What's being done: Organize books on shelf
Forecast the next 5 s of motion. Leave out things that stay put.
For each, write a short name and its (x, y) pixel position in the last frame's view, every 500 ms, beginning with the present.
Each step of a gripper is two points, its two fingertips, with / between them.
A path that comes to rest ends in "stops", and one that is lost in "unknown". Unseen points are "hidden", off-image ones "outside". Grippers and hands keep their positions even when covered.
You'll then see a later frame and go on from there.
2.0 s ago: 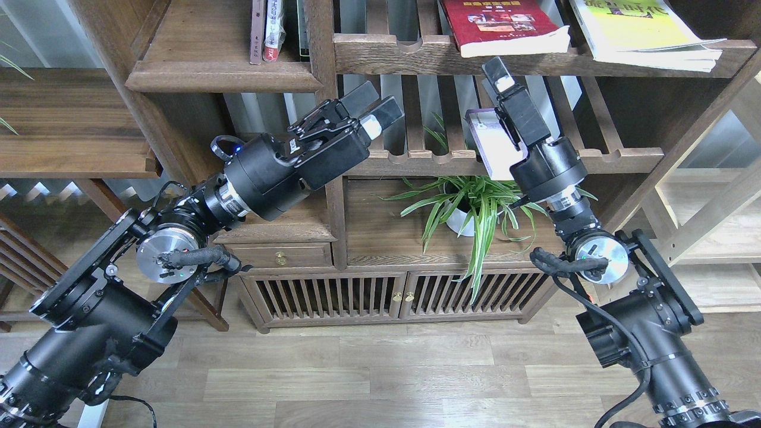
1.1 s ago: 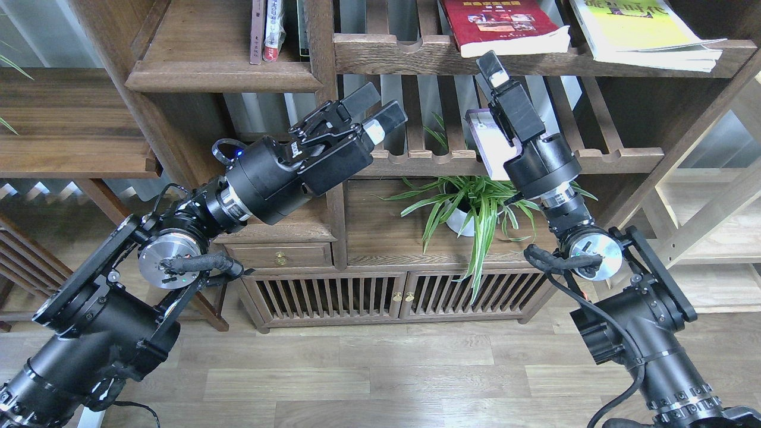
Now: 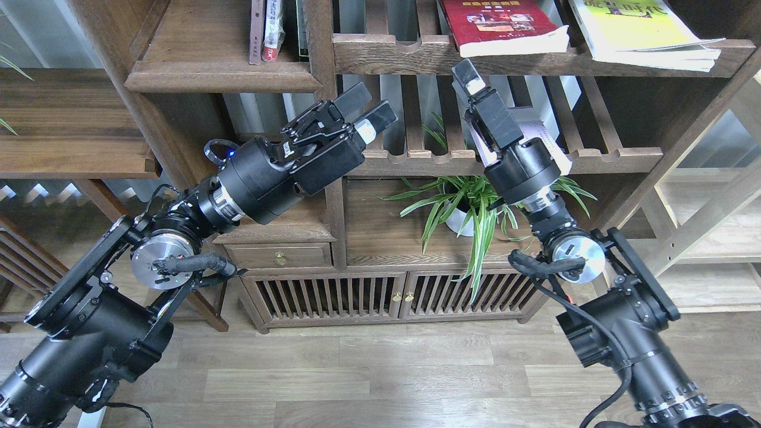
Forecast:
pale lavender-white book: (517, 143) (517, 143) (517, 143) (517, 143) (517, 143) (517, 143) (517, 143) (517, 143) (520, 140) (525, 142) (540, 163)
robot's left gripper: (367, 59)/(406, 132) (353, 44)/(396, 119) (314, 43)/(364, 112) (305, 23)/(362, 93) (296, 13)/(355, 85) (298, 11)/(357, 83) (299, 13)/(358, 85) (299, 13)/(358, 85) (299, 12)/(358, 84) (306, 18)/(363, 90) (308, 22)/(364, 94)
robot's right gripper: (492, 47)/(432, 87) (492, 41)/(430, 74) (508, 94)/(454, 112) (521, 157)/(473, 167) (543, 189)/(497, 195) (545, 174)/(501, 180) (538, 173)/(509, 177) (531, 166)/(516, 168) (525, 165)/(523, 165) (533, 167)/(532, 167) (545, 194)/(544, 194)

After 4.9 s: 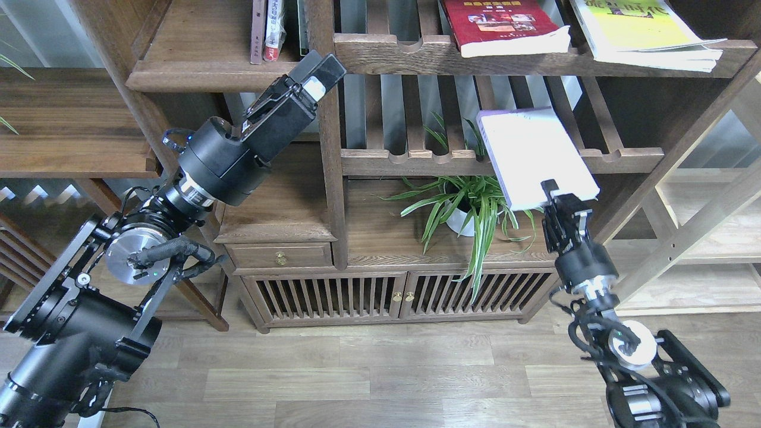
pale lavender-white book: (536, 158) (555, 185) (562, 184) (530, 159) (459, 153) (411, 170) (378, 192) (371, 194) (364, 195) stops
robot's left gripper: (309, 21)/(366, 92) (305, 36)/(359, 104) (329, 103)/(374, 163) (326, 150)/(373, 199) (323, 162)/(368, 201) (343, 167)/(384, 209) (350, 178)/(385, 225) (340, 186)/(372, 229) (343, 188)/(371, 228) (350, 188)/(366, 208) (358, 194)/(365, 201)
robot's right gripper: (544, 188)/(543, 188) (570, 223)/(568, 223) (572, 213)/(571, 213) (543, 197)/(541, 198) (473, 190)/(471, 191) (431, 200)/(430, 201) (401, 224)/(400, 226) (398, 225)/(396, 226) (389, 228)/(387, 229) stops

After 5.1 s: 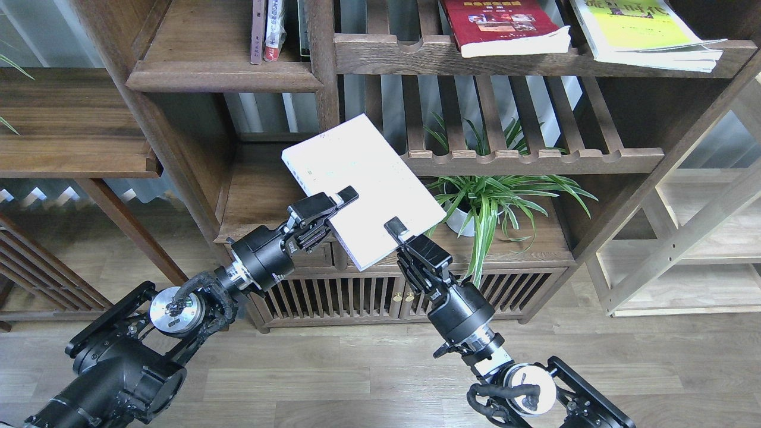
pale lavender-white book: (363, 191) (361, 190) (363, 193) (364, 198) (332, 177) (283, 133) (229, 84) (140, 14) (112, 10) (89, 7) (108, 2)
robot's left gripper: (359, 193)/(364, 200) (358, 196)/(359, 197) (359, 198)/(360, 199) (361, 202)/(361, 203) (334, 210)/(335, 212) (295, 170)/(295, 170) (226, 79)/(226, 79) outside outside outside outside
robot's right gripper: (387, 223)/(385, 224) (388, 221)/(379, 227) (402, 215)/(371, 236) (410, 214)/(369, 242) (433, 211)/(387, 239) (471, 225)/(427, 246) (474, 227)/(431, 248) (471, 226)/(429, 247) (466, 219)/(423, 241) (456, 222)/(415, 246) (453, 221)/(411, 245)

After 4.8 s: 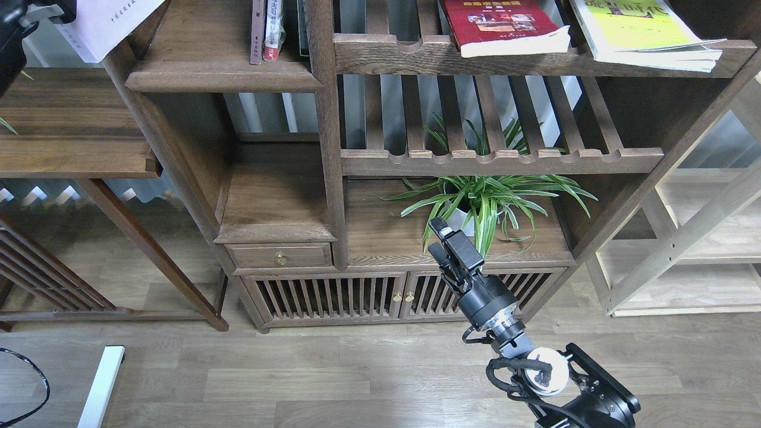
pale lavender-white book: (102, 2) (121, 0) (159, 0) (186, 0) (200, 2) (214, 4) (225, 8) (229, 12) (231, 16) stops

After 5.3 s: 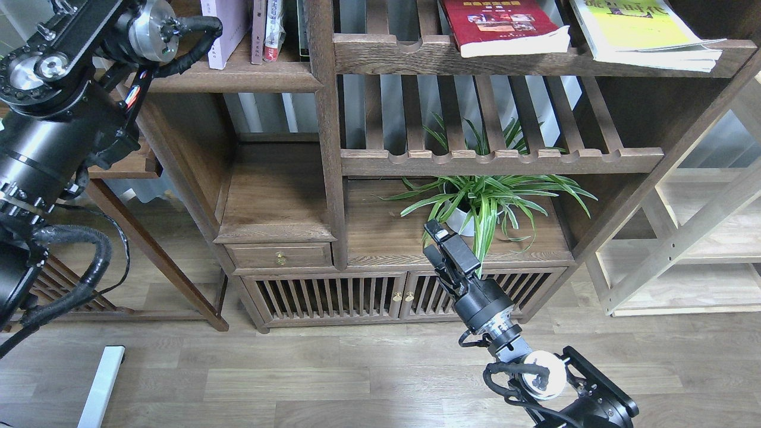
robot's left gripper: outside outside outside outside outside (272, 35)/(321, 94) (331, 78)/(383, 137) (356, 113)/(402, 171) stops
robot's right gripper: (448, 224)/(406, 249) (449, 227)/(407, 251) (448, 225)/(406, 250) (457, 225)/(414, 249) (491, 193)/(443, 212) (543, 166)/(491, 175) (634, 122)/(580, 123) (672, 78)/(616, 79) (669, 61)/(620, 62) (666, 45)/(633, 45) (652, 47)/(637, 46)

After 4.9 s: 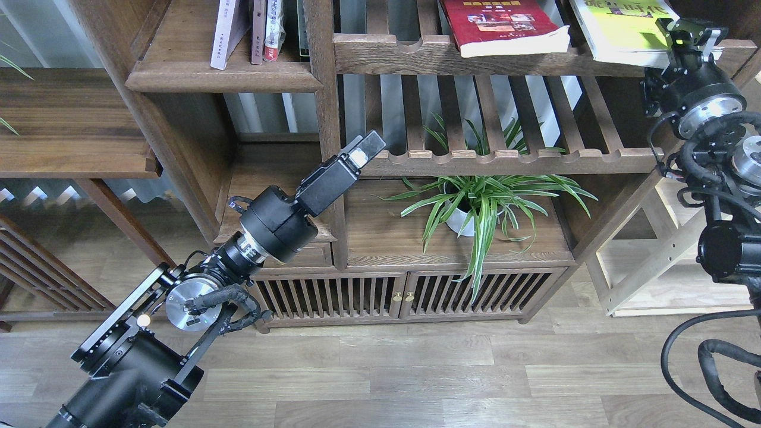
yellow-green book: (640, 25) (643, 20) (669, 9) (694, 20) (677, 65) (632, 125) (556, 170) (488, 183) (423, 193) (386, 203) (382, 200)
robot's left gripper: (357, 109)/(403, 167) (357, 108)/(403, 167) (357, 109)/(403, 168) (357, 110)/(403, 168) (358, 113)/(403, 171) (357, 116)/(403, 173) (374, 168)/(410, 220) (356, 170)/(395, 210) (352, 171)/(388, 209) (366, 179)/(398, 215) (377, 187)/(399, 211)
robot's right gripper: (655, 47)/(636, 46) (649, 44)/(645, 44) (672, 29)/(670, 29) (695, 47)/(693, 47) (683, 97)/(681, 97) (631, 167)/(630, 167) (553, 199)/(552, 199) (501, 204)/(500, 204) (429, 213)/(428, 213) (403, 223)/(401, 223) (396, 223)/(394, 224)

